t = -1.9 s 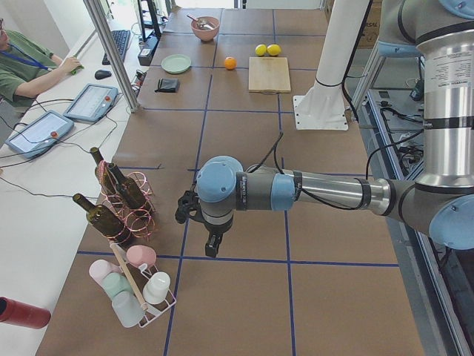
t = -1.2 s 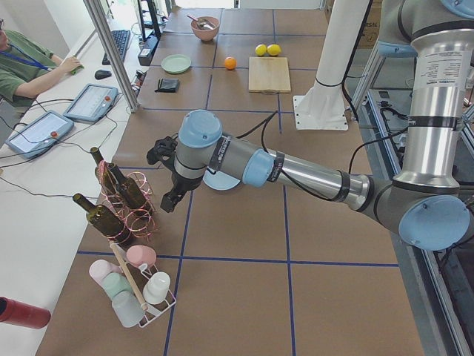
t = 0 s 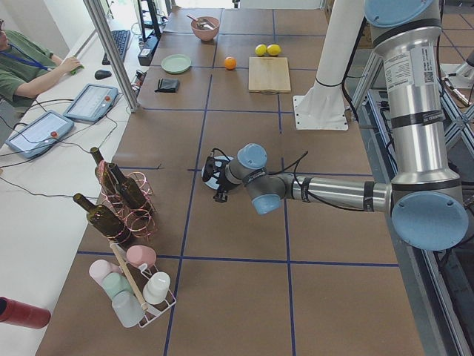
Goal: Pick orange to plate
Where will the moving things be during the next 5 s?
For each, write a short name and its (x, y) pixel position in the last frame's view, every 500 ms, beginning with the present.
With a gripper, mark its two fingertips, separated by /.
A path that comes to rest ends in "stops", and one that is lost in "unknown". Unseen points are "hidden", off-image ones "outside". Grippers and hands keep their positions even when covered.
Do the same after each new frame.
light blue plate: (221, 173) (221, 173) (221, 173) (218, 158) (214, 139) (210, 121) (222, 112) (224, 111) (226, 109) stops
left gripper: (219, 202)/(222, 193) (221, 196)/(224, 188) (219, 196)/(221, 188) (217, 179)/(219, 172) (216, 158)/(218, 152) (215, 138)/(217, 133) (223, 126)/(226, 121) (221, 125)/(224, 119) (218, 124)/(221, 118) (213, 135)/(216, 127) (196, 187)/(200, 179)

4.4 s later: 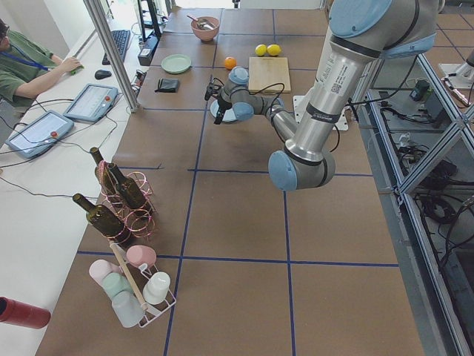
left gripper: (216, 124)/(219, 116) (200, 176)/(203, 168) (183, 229)/(187, 220) (181, 258)/(185, 249) (191, 266)/(195, 257) (201, 274)/(205, 265) stops
right gripper: outside outside (231, 13)/(232, 10) (231, 22)/(232, 19) (231, 39)/(232, 35) (232, 55)/(232, 51) (232, 61)/(232, 56) (232, 64)/(232, 58) (232, 67)/(232, 60) (229, 70)/(229, 63) (224, 74)/(225, 66)

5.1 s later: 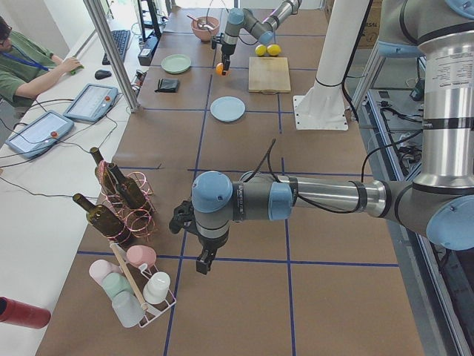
orange: (221, 69) (221, 84) (221, 99) (224, 103) (227, 106) stops
left gripper: (201, 274)/(206, 264) (201, 272)/(206, 262) (201, 271)/(205, 261) (201, 271)/(205, 261) (201, 271)/(205, 261) (201, 271)/(205, 261) (201, 271)/(206, 261) (202, 270)/(206, 261) (206, 268)/(210, 258) (205, 265)/(209, 255) (205, 262)/(208, 252)
right gripper: (224, 74)/(224, 67) (223, 90)/(224, 82) (222, 105)/(223, 96) (225, 109)/(226, 99) (227, 108)/(228, 99) (221, 83)/(222, 75) (215, 58)/(216, 51) (210, 36)/(210, 30) outside outside outside

